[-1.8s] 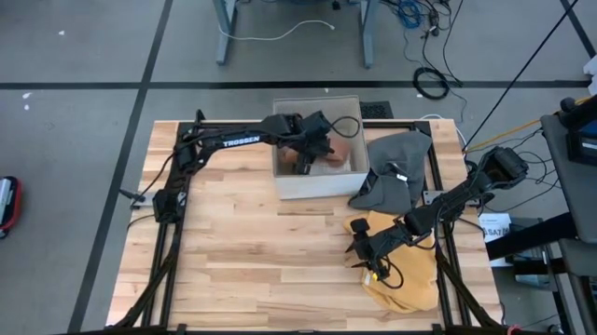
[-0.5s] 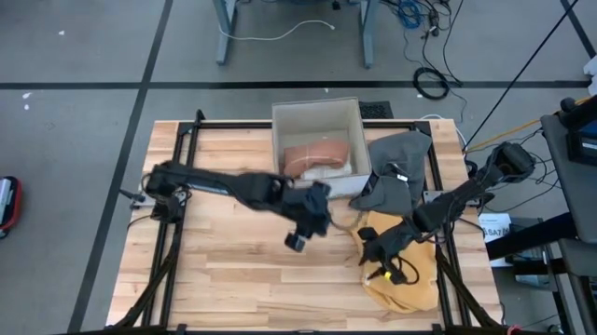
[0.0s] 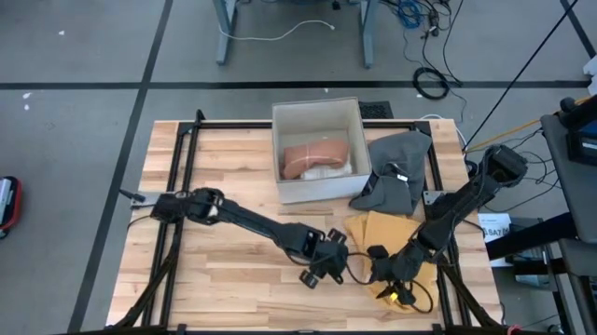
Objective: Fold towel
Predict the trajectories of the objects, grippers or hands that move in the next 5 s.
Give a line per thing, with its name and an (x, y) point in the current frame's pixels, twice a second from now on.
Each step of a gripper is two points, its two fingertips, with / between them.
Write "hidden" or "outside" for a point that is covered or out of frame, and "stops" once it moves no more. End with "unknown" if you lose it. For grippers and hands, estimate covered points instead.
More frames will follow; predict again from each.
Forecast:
yellow-orange towel: (396, 261) (396, 260) (395, 259) (390, 257) (384, 257) (375, 257) (365, 257) (357, 257) stops
robot's left gripper: (337, 258)/(330, 268) (355, 275)/(349, 286) (355, 274)/(350, 285) (358, 274)/(354, 285) (350, 250)/(348, 262) (326, 237)/(325, 249) (302, 232)/(301, 243) (311, 240)/(311, 250) (316, 253)/(315, 265) (314, 275)/(310, 286) (321, 287)/(315, 298)
robot's right gripper: (377, 298)/(369, 286) (366, 294)/(362, 281) (369, 292)/(364, 278) (365, 280)/(363, 268) (355, 278)/(355, 278) (338, 273)/(338, 273) (326, 264)/(326, 263) (333, 276)/(330, 269) (340, 277)/(337, 267) stops

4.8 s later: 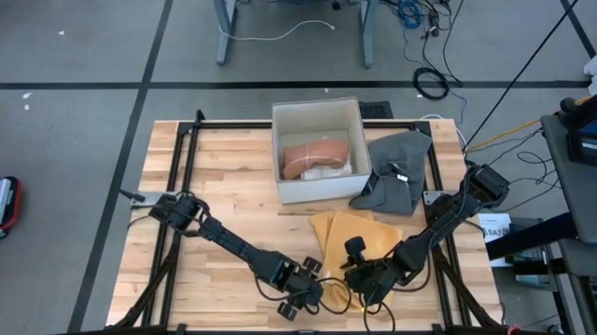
robot's left gripper: (316, 289)/(310, 300) (323, 285)/(317, 296) (322, 283)/(317, 293) (320, 279)/(318, 283) (315, 283)/(315, 283) (313, 292)/(313, 293) (322, 294)/(321, 295) (323, 294)/(322, 295) (330, 292)/(329, 293) (332, 287)/(332, 288) (326, 280)/(326, 281)
robot's right gripper: (344, 278)/(340, 268) (343, 278)/(340, 268) (343, 278)/(340, 268) (343, 277)/(340, 267) (342, 278)/(338, 267) (339, 281)/(335, 270) (341, 280)/(337, 268) (333, 283)/(329, 271) (331, 280)/(327, 268) (335, 284)/(331, 272) (356, 298)/(351, 286)

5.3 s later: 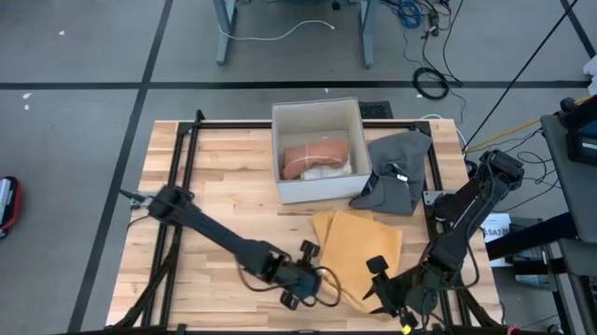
yellow-orange towel: (357, 257) (349, 246) (331, 239) (321, 237) (318, 238) (316, 240) stops
robot's left gripper: (319, 277)/(319, 277) (313, 235)/(313, 235) (310, 202)/(310, 202) (311, 196)/(311, 196) (309, 197)/(309, 197) (299, 196)/(299, 196) (295, 194)/(295, 194) stops
robot's right gripper: (369, 312)/(363, 300) (356, 315)/(350, 303) (346, 310)/(341, 299) (328, 288)/(326, 277) (323, 264)/(323, 257) (351, 234)/(351, 233) (342, 307)/(339, 299) (326, 291)/(323, 282) (324, 284)/(323, 284) (326, 289)/(323, 281) (325, 281)/(324, 279)

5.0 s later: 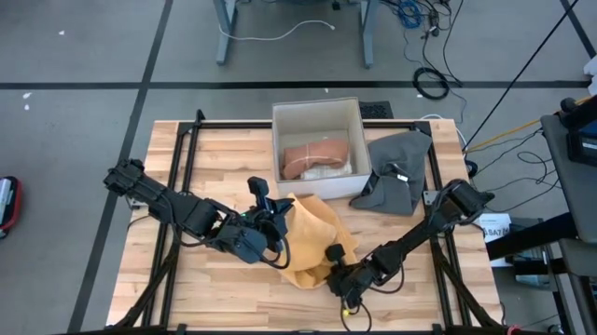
yellow-orange towel: (316, 243) (325, 263) (340, 258) (343, 234) (346, 211) (345, 208) (340, 235) (336, 263) (332, 280) stops
robot's left gripper: (295, 199)/(295, 199) (284, 190)/(284, 190) (264, 200)/(264, 200) (262, 208)/(262, 208) (271, 161)/(271, 161) (273, 150)/(273, 150) (272, 230)/(272, 230) (269, 261)/(269, 261) (271, 284)/(269, 288) (274, 292)/(272, 296) (277, 296)/(276, 301)
robot's right gripper: (325, 281)/(324, 279) (352, 292)/(352, 292) (385, 253)/(385, 253) (394, 245)/(394, 245) (403, 195)/(403, 195) (415, 196)/(415, 196) (410, 249)/(410, 249) (390, 299)/(390, 298) (374, 322)/(369, 312) (352, 310)/(350, 300) (324, 277)/(324, 268)

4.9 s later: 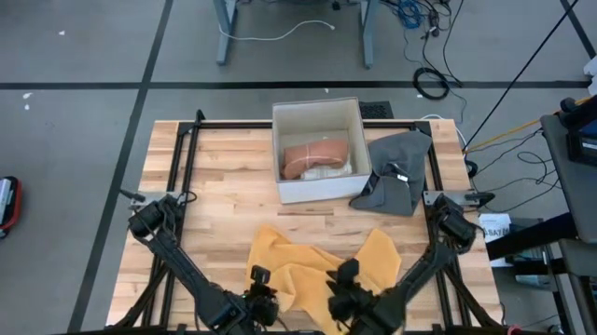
robot's left gripper: (277, 290)/(276, 295) (271, 333)/outside (280, 328)/(276, 332) (290, 322)/(286, 325) (295, 304)/(291, 308) (307, 289)/(304, 292) (314, 280)/(310, 283) (315, 262)/(312, 267) (290, 227)/(287, 232) (257, 207)/(255, 213) (253, 208)/(251, 214)
robot's right gripper: (328, 281)/(328, 273) (304, 309)/(300, 300) (301, 319)/(293, 312) (304, 298)/(295, 291) (309, 270)/(300, 264) (312, 242)/(303, 237) (320, 217)/(311, 210) (344, 197)/(335, 188) (379, 192)/(369, 182) (411, 193)/(402, 182) (448, 197)/(439, 185)

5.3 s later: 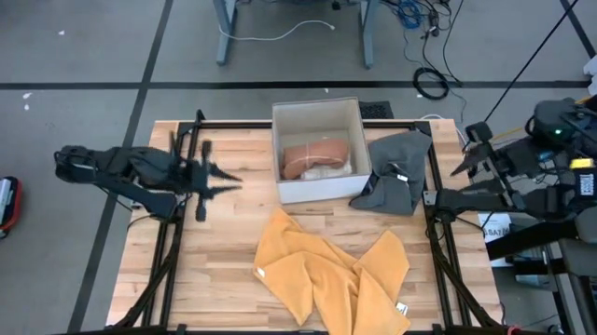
robot's left gripper: (244, 182)/(244, 188) (229, 151)/(231, 156) (229, 153)/(231, 159) (245, 182)/(247, 187) (254, 216)/(254, 221) (264, 230)/(263, 235) (268, 221)/(268, 225) (274, 215)/(275, 219) (277, 212)/(278, 216) (272, 212)/(274, 216) (273, 205)/(275, 211)
robot's right gripper: (454, 191)/(447, 178) (442, 160)/(441, 147) (426, 164)/(427, 153) (400, 186)/(399, 177) (385, 193)/(383, 184) (368, 211)/(365, 203) (355, 221)/(352, 212) stops

